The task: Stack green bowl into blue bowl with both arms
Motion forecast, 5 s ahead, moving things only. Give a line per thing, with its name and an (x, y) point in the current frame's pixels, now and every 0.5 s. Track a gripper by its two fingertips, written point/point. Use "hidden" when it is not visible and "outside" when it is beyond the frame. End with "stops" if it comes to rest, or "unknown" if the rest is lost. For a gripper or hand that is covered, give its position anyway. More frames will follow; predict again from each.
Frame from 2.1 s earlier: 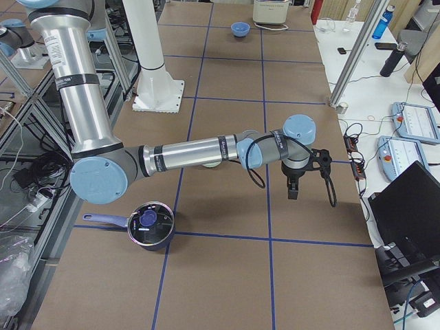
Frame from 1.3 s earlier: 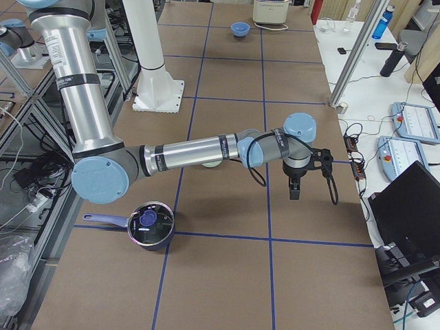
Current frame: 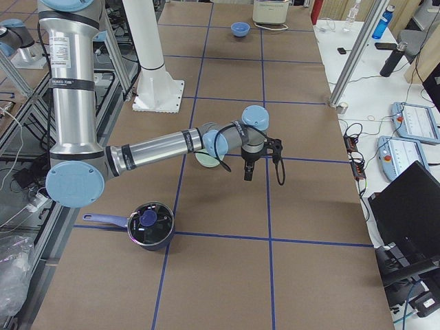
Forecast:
right gripper: (247, 181)/(248, 176) (236, 177)/(236, 172) (226, 174)/(227, 169) (220, 173)/(221, 167) (214, 171)/(215, 166) (212, 171)/(213, 166) (211, 171)/(211, 166) (210, 172)/(211, 166) (210, 173)/(210, 166) (209, 171)/(210, 166) (209, 169)/(210, 166)
left gripper: outside outside (253, 10)/(253, 8) (252, 15)/(252, 12) (251, 19)/(251, 16) (249, 22)/(249, 19) (247, 25)/(247, 22) (244, 27)/(244, 24) (241, 29)/(241, 25) stops

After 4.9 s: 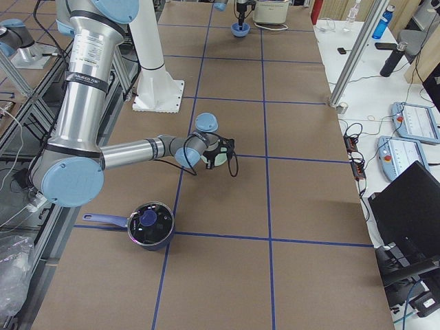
green bowl: (213, 155) (215, 153) (217, 151) (226, 141) (242, 121) (259, 101) (260, 93) (261, 86) (261, 84) stops
blue bowl: (240, 29) (242, 31) (244, 32) (245, 33) hidden hidden hidden (240, 92) stops
right gripper: (209, 169)/(210, 166) (211, 167)/(211, 164) (212, 165)/(213, 163) (221, 155)/(221, 152) (237, 133)/(238, 131) (253, 112)/(254, 110) (256, 104)/(256, 101) (257, 97)/(257, 94) (257, 94)/(257, 91) stops
left gripper: (241, 28)/(241, 26) (243, 29)/(243, 27) (245, 30)/(245, 28) (247, 36)/(247, 34) (247, 48)/(247, 46) (248, 60)/(248, 58) (245, 72)/(245, 70) (241, 85)/(241, 82) (240, 87)/(240, 83) (242, 84)/(242, 80) (244, 76)/(244, 71)

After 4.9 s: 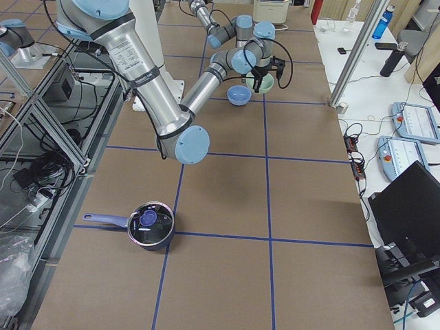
green bowl: (260, 82) (254, 82) (249, 81) (247, 82) (245, 84) (241, 87) (238, 90) stops
right gripper: (256, 93)/(256, 90) (250, 92)/(250, 89) (245, 91)/(245, 88) (243, 92)/(243, 89) (241, 94)/(241, 91) (237, 96)/(237, 94) stops
left gripper: (243, 81)/(243, 76) (253, 42)/(253, 38) (260, 14)/(260, 11) outside outside outside outside outside outside outside outside

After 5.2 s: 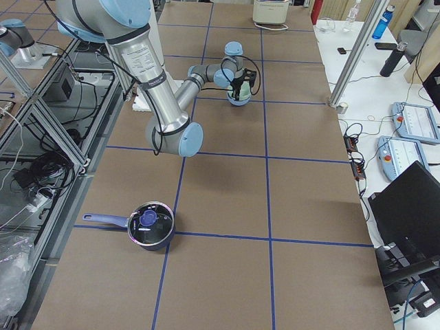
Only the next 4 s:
right gripper: (236, 100)/(236, 97) (236, 102)/(236, 97) (236, 103)/(236, 98) (247, 112)/(247, 106) (269, 128)/(269, 122) (291, 144)/(291, 138) (305, 187)/(305, 181) (301, 203)/(301, 197) (296, 208)/(296, 201)

